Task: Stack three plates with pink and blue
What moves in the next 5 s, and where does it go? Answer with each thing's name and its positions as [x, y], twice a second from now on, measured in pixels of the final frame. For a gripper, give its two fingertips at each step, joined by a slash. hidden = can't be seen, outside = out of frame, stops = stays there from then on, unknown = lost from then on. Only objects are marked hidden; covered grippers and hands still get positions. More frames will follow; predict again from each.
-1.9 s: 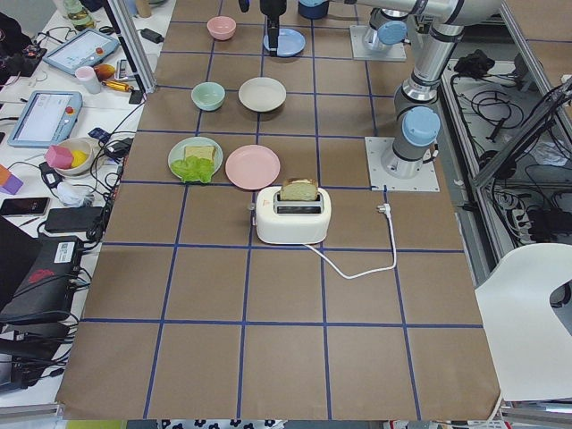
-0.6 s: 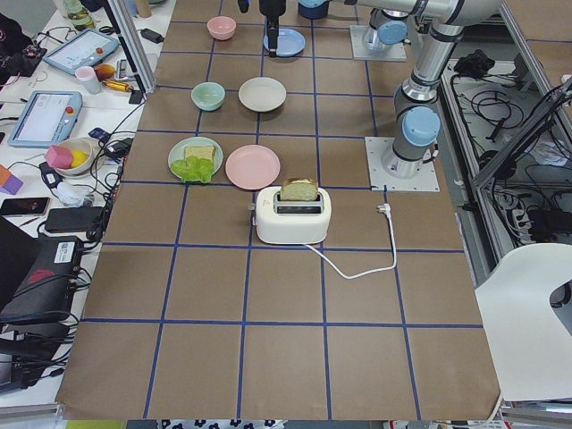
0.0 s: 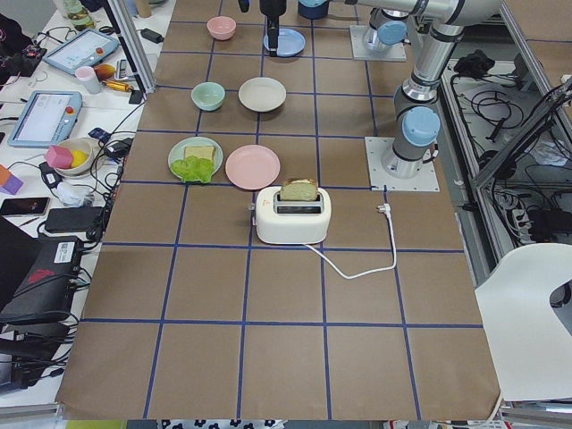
pink plate: [252, 167] [252, 167] [252, 167] [252, 167] [252, 167] [250, 161] [246, 147] [246, 114] [250, 93] [257, 88] [259, 91]
left gripper: [273, 55]/[273, 53] [267, 77]/[267, 74] [261, 104]/[262, 100] [253, 142]/[255, 136] [254, 147]/[255, 143] [253, 142]/[253, 139] [250, 127]/[250, 124] [251, 96]/[252, 93] [256, 76]/[257, 73] [261, 71]/[261, 68] [258, 68]/[258, 64]
right gripper: outside outside outside outside [273, 21]/[273, 18] [278, 25]/[278, 21] [284, 30]/[284, 26] [285, 31]/[285, 28] [285, 31]/[285, 29] [284, 30]/[284, 27] [281, 26]/[281, 24]

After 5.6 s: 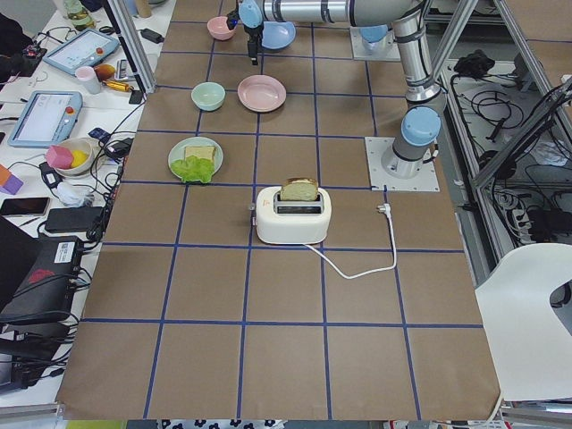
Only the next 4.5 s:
blue plate: [275, 34] [267, 36] [262, 54] [260, 68] [261, 80] [262, 91] stops
left gripper: [255, 65]/[256, 61] [251, 60]/[252, 56] [262, 54]/[263, 50] [269, 56]/[270, 52] [273, 65]/[273, 61] [277, 74]/[277, 71] stops
right gripper: [277, 22]/[277, 20] [270, 23]/[270, 20] [266, 39]/[266, 36] [264, 51]/[264, 48] [265, 60]/[265, 57] [266, 70]/[266, 65] [265, 49]/[265, 45] [265, 34]/[265, 30] outside outside

